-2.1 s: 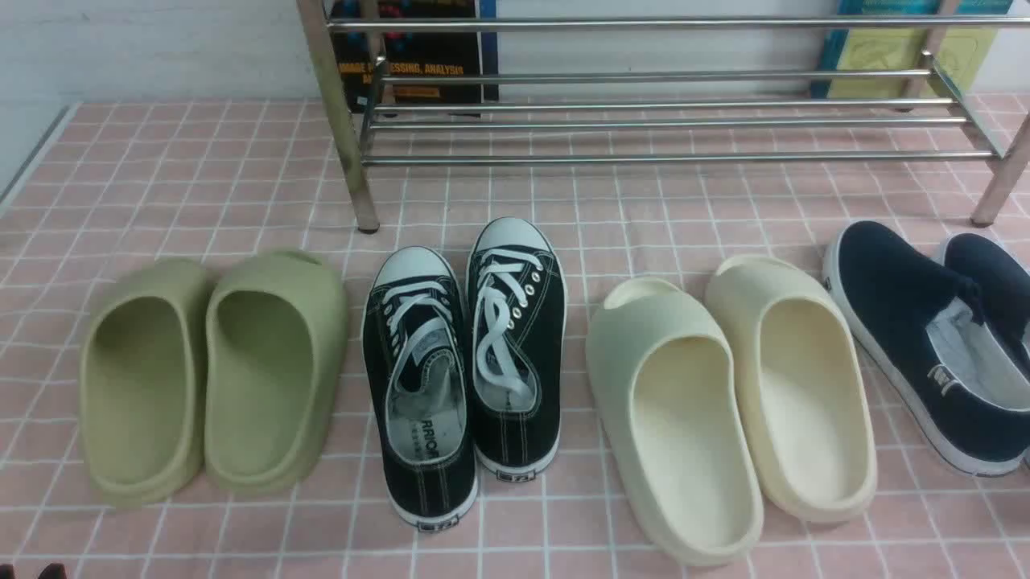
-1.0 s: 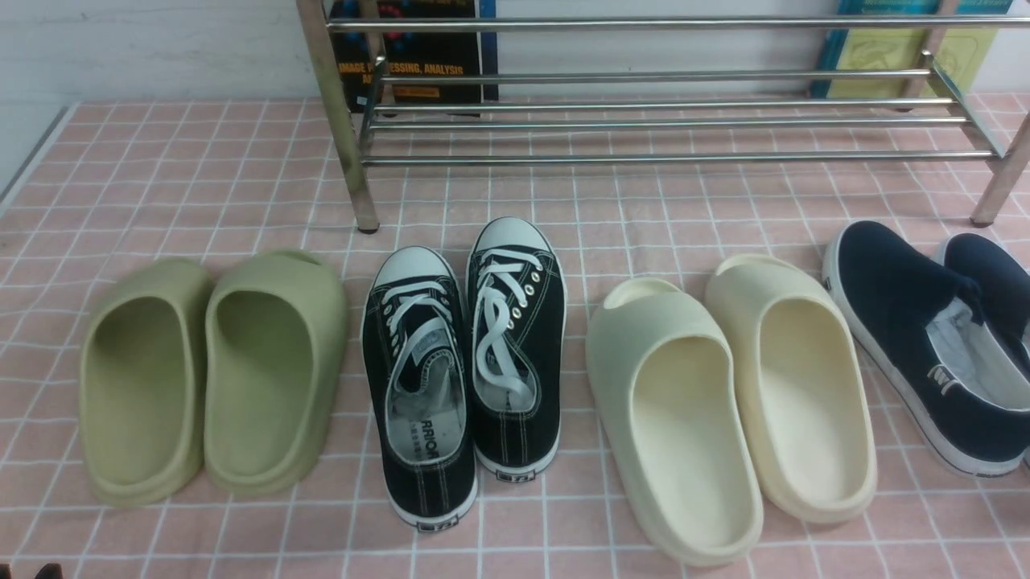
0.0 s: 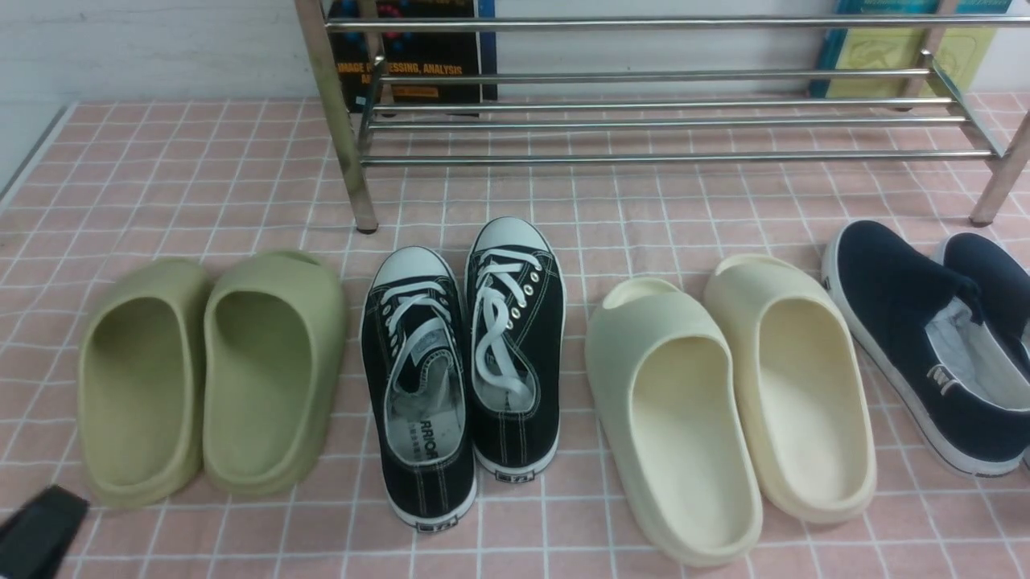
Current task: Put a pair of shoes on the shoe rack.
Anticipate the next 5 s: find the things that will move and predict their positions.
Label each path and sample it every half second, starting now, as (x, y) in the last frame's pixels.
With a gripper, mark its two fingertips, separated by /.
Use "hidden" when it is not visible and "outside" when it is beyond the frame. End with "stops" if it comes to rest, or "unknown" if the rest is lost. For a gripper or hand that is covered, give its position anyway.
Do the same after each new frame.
black lace-up canvas sneaker: (420, 389) (420, 389) (420, 389) (420, 389) (428, 367) (415, 199) (441, 151) (459, 134) (460, 149) (461, 155) (465, 161)
robot's left gripper: (41, 521)/(58, 502) outside (223, 391)/(321, 414) (376, 440)/(433, 448) (404, 413)/(408, 413) (389, 218)/(392, 218) (420, 189)/(423, 189) (442, 168)/(446, 167) (424, 173)/(453, 167) (368, 143)/(388, 145) (391, 201)/(391, 201)

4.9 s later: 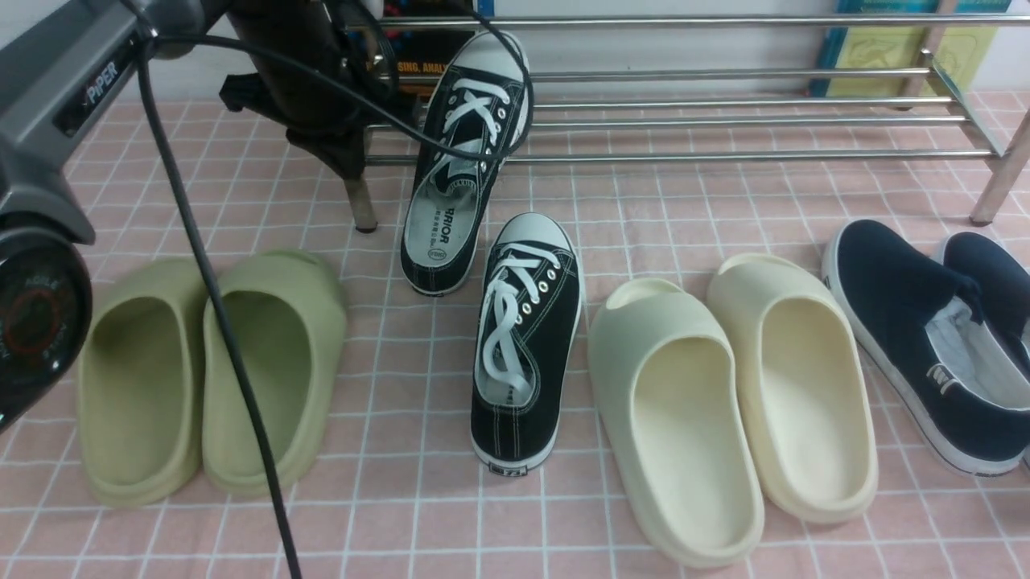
black lace-up canvas sneaker: (465, 161) (465, 161) (465, 161) (465, 161) (464, 160) (464, 159) (463, 159) (463, 159) (467, 147) (467, 127) (445, 118)
robot's left gripper: (378, 174)/(378, 174) (379, 261)/(379, 261) (454, 350)/(455, 350) (475, 276)/(476, 276) (501, 179)/(503, 179) (470, 147)/(473, 148) (409, 236)/(412, 237) (432, 235)/(481, 239) (448, 225)/(449, 225) (460, 129)/(462, 129) (407, 121)/(409, 120)

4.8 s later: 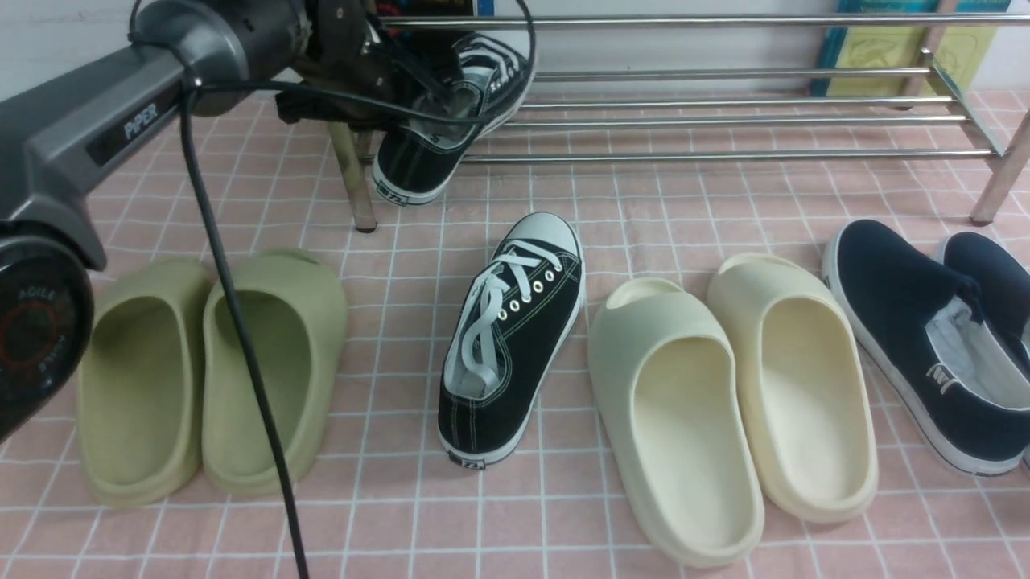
black lace-up canvas sneaker: (452, 117) (433, 118) (422, 119) (422, 119) (422, 119) (422, 119) (422, 119) (419, 119) stops
black lace-up canvas sneaker: (509, 339) (509, 339) (509, 339) (509, 339) (509, 339) (522, 298) (542, 225) (531, 165) (491, 134) (493, 126) (497, 134)
robot's left gripper: (422, 119)/(424, 119) (431, 129)/(441, 127) (367, 116)/(414, 116) (417, 301)/(454, 313) (451, 345)/(487, 357) (481, 357)/(482, 357) (517, 236)/(519, 236) (510, 156)/(511, 156) (474, 132)/(475, 131) (497, 114)/(500, 112) (484, 104)/(510, 94)

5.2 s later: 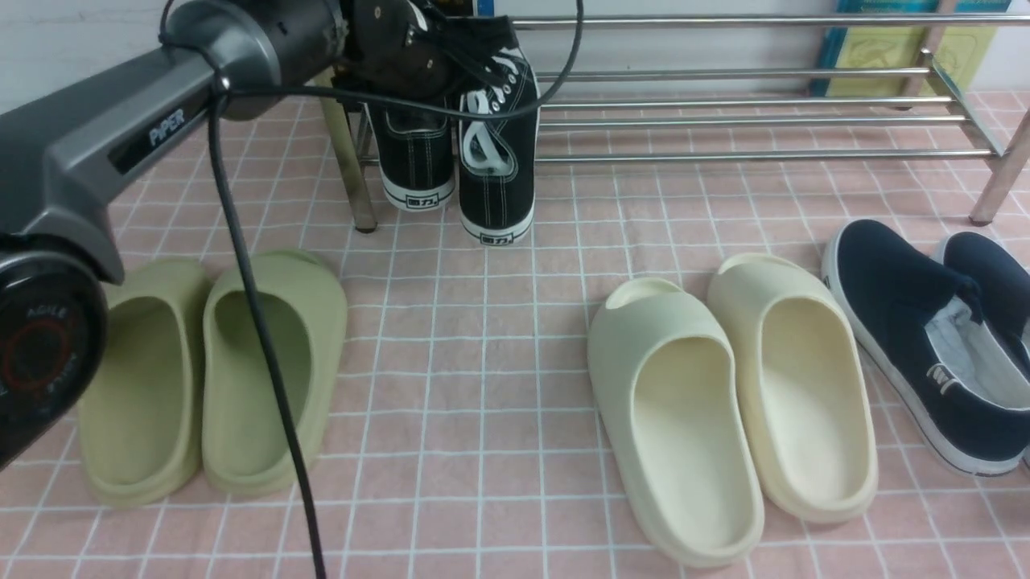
black lace-up canvas sneaker: (497, 142) (497, 137) (498, 129) (498, 119) stops
robot's left gripper: (468, 96)/(510, 85) (446, 119)/(448, 119) (525, 234)/(525, 234) (524, 193)/(525, 193) (435, 14)/(437, 14) outside outside outside outside (30, 577)/(33, 577) outside

